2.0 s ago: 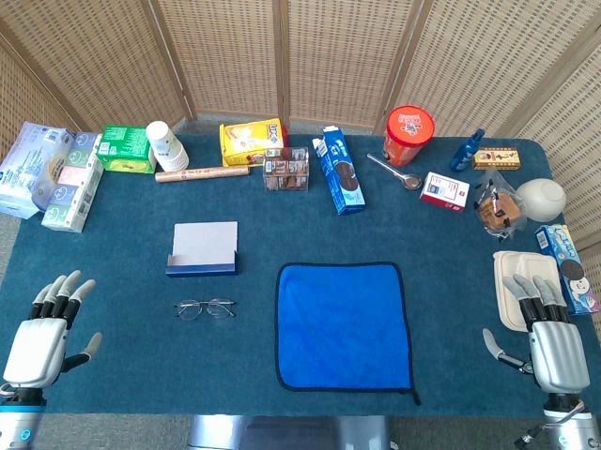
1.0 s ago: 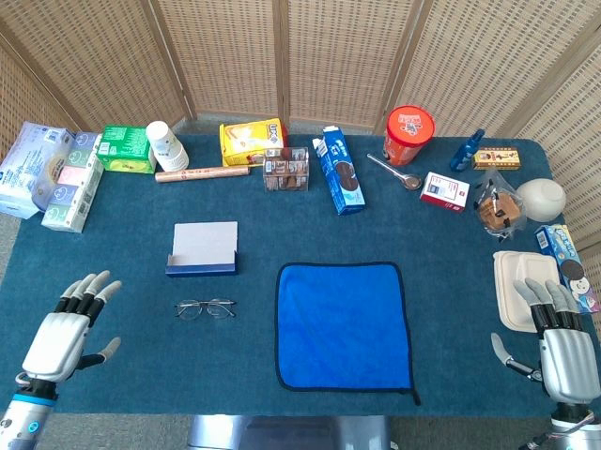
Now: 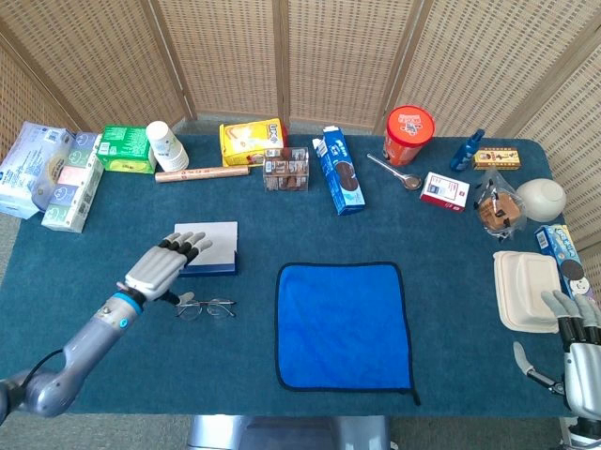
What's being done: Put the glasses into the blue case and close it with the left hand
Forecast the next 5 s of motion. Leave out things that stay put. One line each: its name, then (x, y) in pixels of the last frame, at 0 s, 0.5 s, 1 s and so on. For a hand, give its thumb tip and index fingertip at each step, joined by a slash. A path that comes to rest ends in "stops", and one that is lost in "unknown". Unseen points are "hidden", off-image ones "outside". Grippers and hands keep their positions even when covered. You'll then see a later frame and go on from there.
blue glasses case with grey lining: (203, 248) (203, 247) (206, 243) (199, 237) (198, 235) (198, 235) (198, 235) (201, 242) (201, 242) (201, 242) (207, 247)
left robot hand: (193, 294)/(211, 242) (212, 278)/(228, 227) (230, 262)/(241, 214) (226, 238)/(230, 189) (198, 235)/(200, 185) (173, 250)/(177, 201) (187, 256)/(195, 206) (214, 270)/(225, 220) (199, 255)/(209, 205) (196, 255)/(207, 209) (212, 261)/(229, 217)
right robot hand: (516, 343)/(543, 292) (530, 343)/(560, 294) (543, 347)/(576, 299) (543, 349)/(576, 301) (536, 350)/(568, 300) (532, 350)/(564, 300) (533, 351)/(565, 301) (538, 352)/(571, 303) stops

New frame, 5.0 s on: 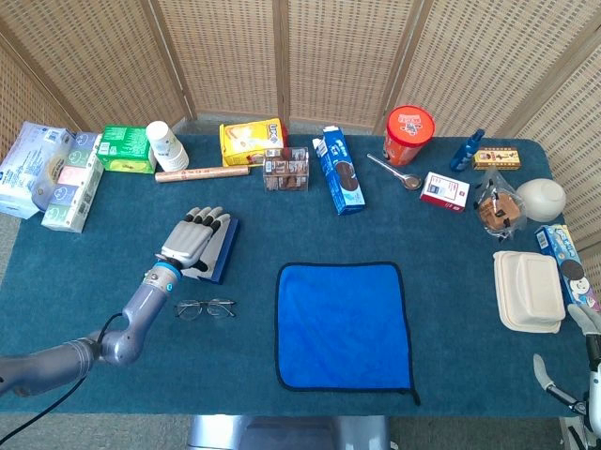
blue glasses case with grey lining: (207, 247) (219, 262) (219, 262) (219, 261) (219, 265) (218, 275) (207, 286) (202, 290) stops
thin-framed glasses: (206, 308) (206, 308) (206, 308) (206, 308) (206, 309) (207, 309) (208, 318) (209, 323) stops
left robot hand: (212, 261)/(229, 217) (242, 265)/(257, 217) (255, 262)/(262, 215) (265, 263)/(270, 219) (259, 263)/(264, 221) (240, 267)/(246, 225) (216, 277)/(220, 234) (202, 280)/(202, 239) (203, 289)/(203, 253) (199, 319)/(200, 287) (204, 319)/(201, 291)
right robot hand: (536, 354)/(569, 306) (544, 358)/(578, 310) (549, 362)/(585, 313) (555, 364)/(593, 316) (554, 366)/(594, 317) (550, 364)/(590, 315) (549, 364)/(587, 315) (546, 363)/(584, 314) stops

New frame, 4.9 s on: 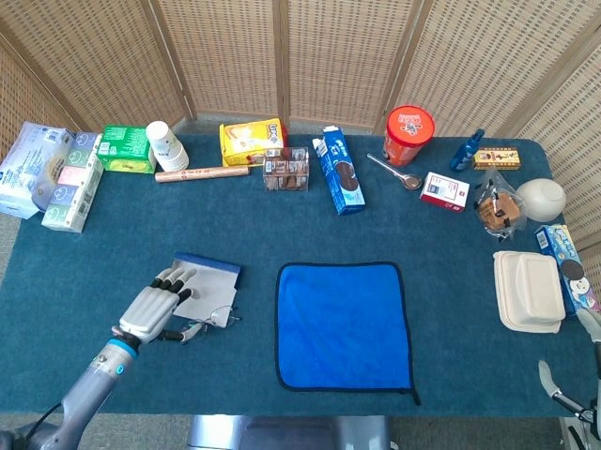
thin-framed glasses: (209, 323) (210, 323) (211, 323) (211, 323) (211, 323) (211, 323) (219, 330) (223, 336) (223, 339) stops
left robot hand: (201, 324)/(198, 296) (217, 296)/(212, 273) (231, 273)/(223, 259) (229, 267)/(226, 238) (214, 304)/(211, 275) (213, 332)/(211, 302) (221, 348)/(223, 319) (222, 352)/(223, 323) (222, 354)/(223, 326) (225, 356)/(222, 335) (222, 352)/(218, 338)
right robot hand: (542, 361)/(578, 310) (549, 364)/(587, 315) (554, 368)/(593, 318) (556, 370)/(596, 320) (554, 370)/(594, 320) (554, 370)/(594, 320) (559, 373)/(599, 324) (562, 375)/(599, 326) stops

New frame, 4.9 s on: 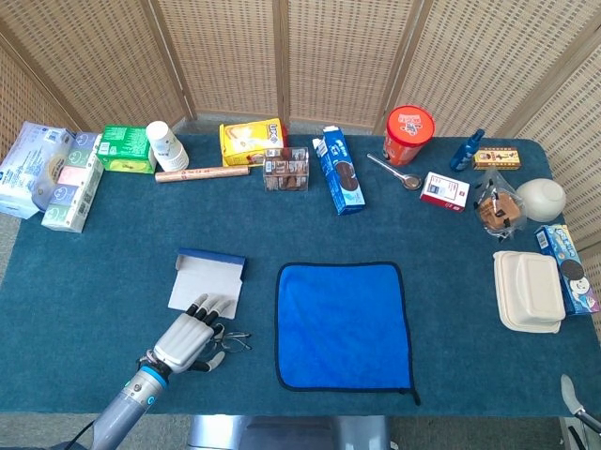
thin-framed glasses: (221, 341) (217, 338) (211, 341) (208, 342) (205, 332) (197, 309) (195, 289) (203, 279) stops
left robot hand: (224, 352)/(219, 338) (216, 349)/(213, 337) (210, 343)/(210, 335) (207, 340)/(209, 334) (204, 331)/(205, 325) (195, 308)/(195, 303) (192, 288)/(192, 282) (201, 278)/(200, 271) (200, 276)/(205, 261) (193, 283)/(203, 242) (178, 280)/(186, 233)

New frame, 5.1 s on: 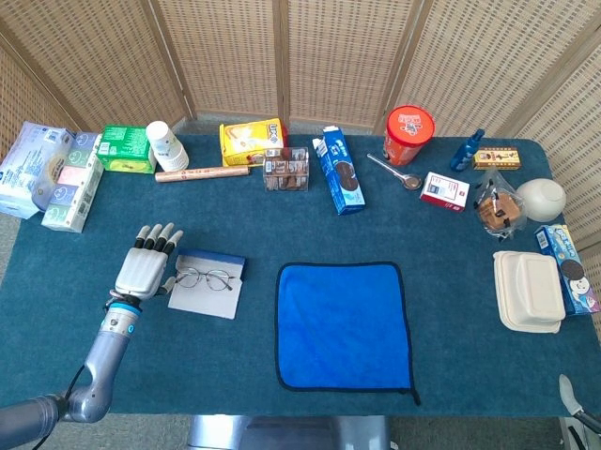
thin-framed glasses: (205, 278) (208, 278) (210, 278) (210, 278) (219, 276) (219, 275) (219, 275) (219, 275) (217, 274) (209, 271) (206, 270)
left robot hand: (175, 278)/(182, 232) (180, 272)/(187, 226) (185, 279)/(193, 232) (200, 279)/(211, 235) (209, 270)/(221, 226) (210, 271)/(220, 225) (226, 293)/(239, 246) (243, 288)/(256, 241) (248, 287)/(260, 241) (237, 283)/(248, 236) (227, 280)/(236, 231)
right robot hand: (562, 375)/(599, 327) (562, 374)/(599, 326) (565, 377)/(599, 329) (570, 380)/(599, 332) (572, 381)/(599, 333) (572, 381)/(599, 333) (573, 382)/(599, 334) (579, 384)/(599, 337) stops

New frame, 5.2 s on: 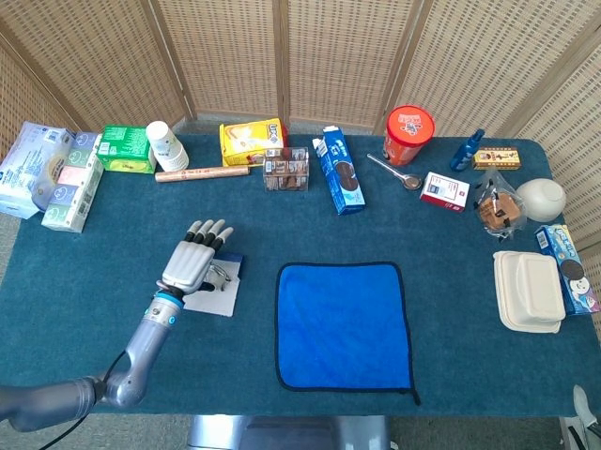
blue glasses case with grey lining: (206, 280) (206, 280) (206, 280) (206, 280) (206, 280) (206, 290) (206, 306) (209, 321) (210, 336) (207, 345) (208, 352)
thin-framed glasses: (206, 270) (206, 270) (206, 268) (207, 267) (208, 267) (206, 276) (204, 292) (210, 306) (212, 321) (208, 330) (211, 336)
left robot hand: (223, 279)/(232, 229) (209, 286)/(219, 237) (210, 280)/(218, 232) (216, 276)/(226, 228) (221, 283)/(231, 236) (220, 298)/(232, 251) (217, 316)/(231, 268) (225, 332)/(242, 283) (224, 348)/(244, 300) (218, 358)/(239, 308) (223, 365)/(244, 315)
right robot hand: (578, 385)/(599, 337) (574, 385)/(599, 337) (575, 386)/(599, 338) (577, 386)/(599, 338) (575, 386)/(599, 339) (573, 388)/(599, 340) (571, 388)/(599, 340) (573, 392)/(599, 344) (573, 393)/(599, 345) (568, 391)/(599, 343) (565, 391)/(599, 343)

